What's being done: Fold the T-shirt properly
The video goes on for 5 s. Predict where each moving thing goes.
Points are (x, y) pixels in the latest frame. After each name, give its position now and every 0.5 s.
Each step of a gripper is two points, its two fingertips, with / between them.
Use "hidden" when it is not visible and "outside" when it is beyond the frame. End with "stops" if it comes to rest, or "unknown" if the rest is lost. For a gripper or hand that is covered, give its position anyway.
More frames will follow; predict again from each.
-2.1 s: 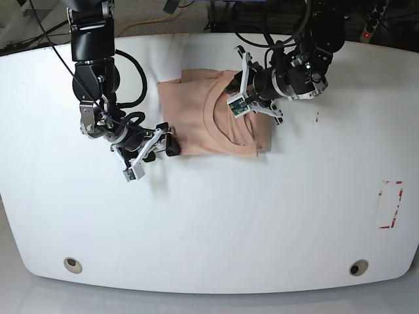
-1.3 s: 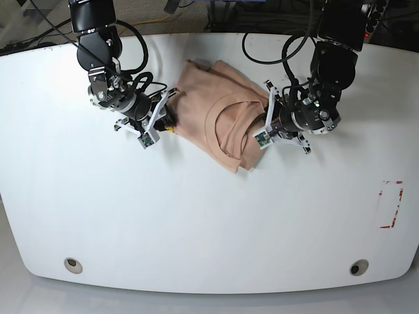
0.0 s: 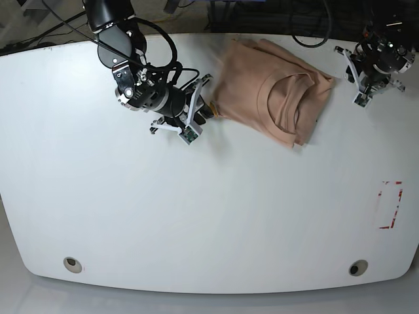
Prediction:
folded peach T-shirt: (272, 90) (265, 100) (258, 109) (253, 115) stops
robot's left gripper: (356, 88)/(348, 83) (323, 91)/(316, 85) (315, 131)/(308, 126) (289, 154)/(282, 149) (320, 155)/(313, 149) (314, 108)/(307, 101) (316, 100)/(309, 94) (319, 117)/(311, 111) (318, 161)/(293, 145) (301, 159)/(278, 145) (279, 151)/(272, 146)
robot's right gripper: (210, 118)/(204, 123) (209, 124)/(195, 134) (203, 122)/(191, 130) (210, 96)/(198, 105) (212, 114)/(200, 124) (220, 146)/(202, 162) (226, 151)/(210, 162) (230, 149)/(229, 150) stops

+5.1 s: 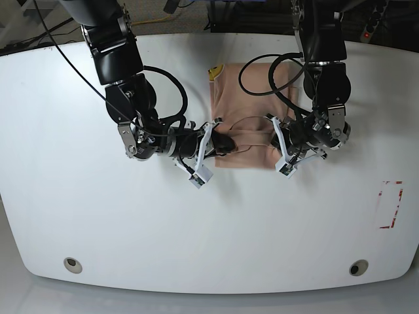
robot's left gripper: (277, 150)/(274, 148) (282, 158)/(280, 157) (283, 150)/(280, 148) (282, 148)/(272, 140) (275, 142)/(274, 142) (280, 159)/(279, 159) (286, 160)/(283, 158) (291, 168)/(277, 156) (283, 166)/(269, 154) (283, 161)/(270, 150) (284, 160)/(272, 149)
robot's right gripper: (231, 149)/(230, 150) (236, 158)/(235, 159) (232, 153)/(231, 154) (231, 148)/(230, 149) (231, 148)/(230, 150) (235, 153)/(234, 155) (237, 161)/(235, 162) stops

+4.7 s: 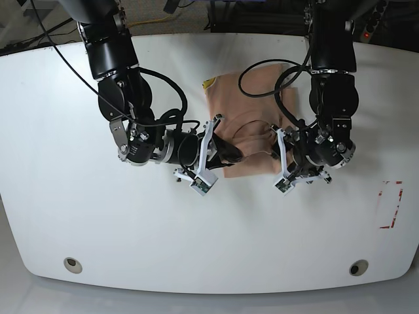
folded peach T-shirt: (253, 122) (253, 122) (251, 120) (252, 125) (251, 134) (250, 144) (248, 154) stops
robot's left gripper: (286, 171)/(274, 160) (284, 158)/(272, 147) (269, 151)/(263, 145) (268, 164)/(267, 162) (279, 172)/(278, 171) (290, 187)/(289, 186) (281, 190)/(279, 189) (301, 203)/(285, 192) (304, 179)/(288, 163) (274, 146)/(260, 129) (265, 127)/(254, 113)
robot's right gripper: (237, 160)/(236, 161) (237, 159)/(236, 161) (237, 159)/(236, 161) (237, 160)/(236, 161) (233, 178)/(231, 180) (226, 195)/(225, 196) (234, 198)/(228, 201) (223, 203)/(199, 212) (220, 180)/(201, 194) (227, 171)/(218, 177) (228, 186)/(219, 189)

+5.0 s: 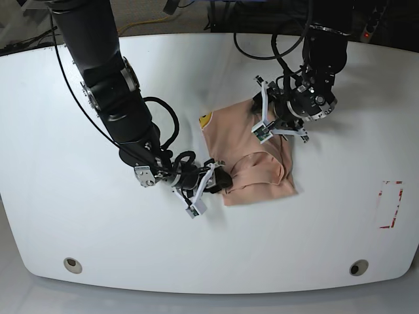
folded peach T-shirt: (249, 152) (251, 151) (251, 150) (255, 153) (294, 150) (362, 134) (408, 121) (413, 118) stops
robot's left gripper: (265, 127)/(254, 113) (264, 137)/(253, 122) (262, 176)/(232, 161) (255, 157)/(225, 154) (301, 147)/(275, 137) (404, 131)/(383, 119) outside/(413, 92) (400, 149)/(379, 139) (335, 148)/(310, 143) (318, 81)/(290, 77) outside
robot's right gripper: (228, 186)/(219, 189) (233, 190)/(224, 196) (181, 199)/(171, 202) (170, 189)/(160, 192) (172, 189)/(162, 193) (177, 166)/(168, 171) (188, 150)/(178, 156) (172, 157)/(161, 164) (121, 145)/(110, 148) (115, 80)/(104, 83) (119, 8)/(109, 10)

